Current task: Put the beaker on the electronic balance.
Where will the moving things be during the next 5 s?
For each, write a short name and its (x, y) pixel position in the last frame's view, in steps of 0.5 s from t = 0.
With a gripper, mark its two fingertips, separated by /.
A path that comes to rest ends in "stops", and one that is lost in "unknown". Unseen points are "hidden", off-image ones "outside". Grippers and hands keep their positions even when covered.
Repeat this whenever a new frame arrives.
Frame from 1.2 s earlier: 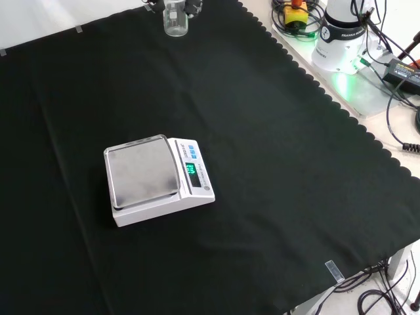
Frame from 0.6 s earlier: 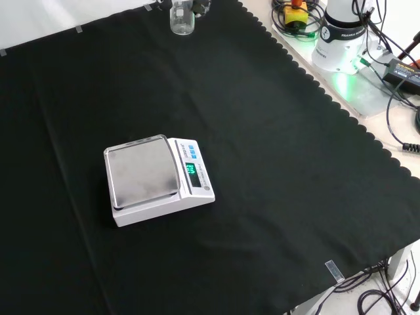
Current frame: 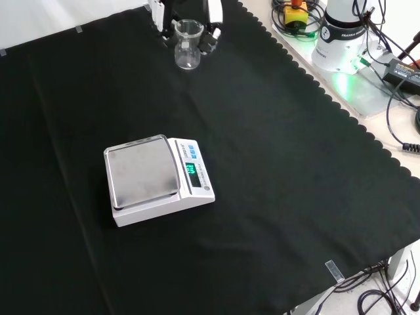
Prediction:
clear glass beaker: (188, 45) (176, 81) (150, 127) (134, 141) (135, 145) (143, 146) (145, 150) (146, 155) (146, 153) stops
robot gripper: (171, 42)/(205, 49) (158, 80)/(193, 85) (131, 129)/(166, 132) (115, 143)/(149, 147) (117, 148)/(148, 152) (125, 149)/(153, 152) (127, 152)/(155, 155) (128, 157)/(156, 159) (120, 158)/(157, 157) (111, 160)/(159, 154) (103, 148)/(158, 139)

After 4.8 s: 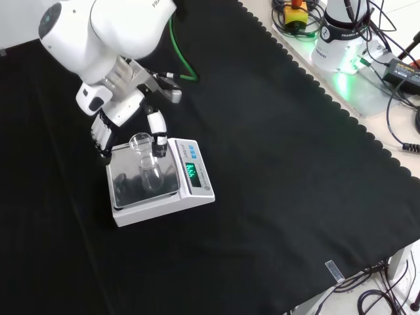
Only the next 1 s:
robot gripper: (106, 161)/(159, 153) (98, 129)/(156, 118) (107, 53)/(164, 32)

